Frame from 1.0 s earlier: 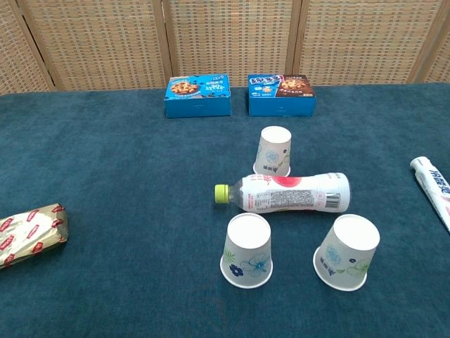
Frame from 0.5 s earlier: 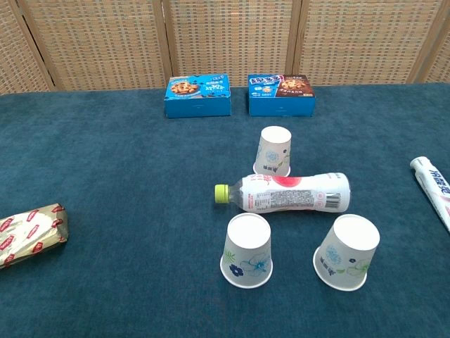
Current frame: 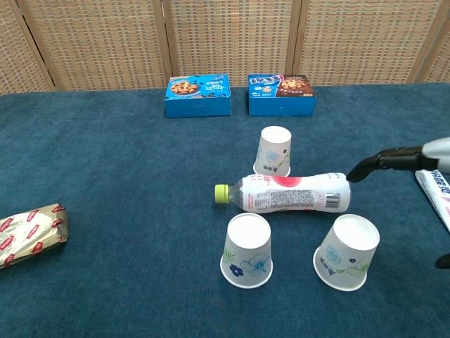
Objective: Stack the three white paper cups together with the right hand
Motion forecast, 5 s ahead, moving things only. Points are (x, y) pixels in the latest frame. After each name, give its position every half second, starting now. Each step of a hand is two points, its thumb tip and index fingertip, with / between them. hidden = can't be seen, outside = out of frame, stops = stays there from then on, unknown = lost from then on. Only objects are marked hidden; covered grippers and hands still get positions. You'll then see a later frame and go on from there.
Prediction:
white floral paper cup: (347, 253) (349, 254) (355, 252) (329, 213) (278, 192) (247, 215) (247, 245) stops
black and silver robot hand: (437, 263)/(349, 178) (395, 278)/(333, 216) (382, 264)/(346, 223) (357, 226)/(321, 180) (302, 200)/(267, 156) (270, 221)/(230, 172) (276, 232)/(203, 142) (286, 144)/(243, 74) (272, 151)/(251, 106) (276, 157)/(258, 122) (281, 154)/(271, 125)

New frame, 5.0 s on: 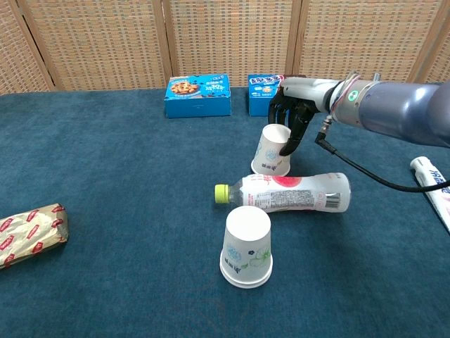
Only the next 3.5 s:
white floral paper cup: (272, 151) (265, 147) (284, 170) (270, 203) (254, 210) (249, 234) (247, 242) (247, 242)
black and silver robot hand: (281, 154)/(271, 125) (279, 148)/(262, 114) (309, 173)/(274, 130) (296, 208)/(259, 164) (280, 213)/(238, 161) (293, 228)/(214, 144) (358, 177)/(284, 77) (437, 130)/(380, 14)

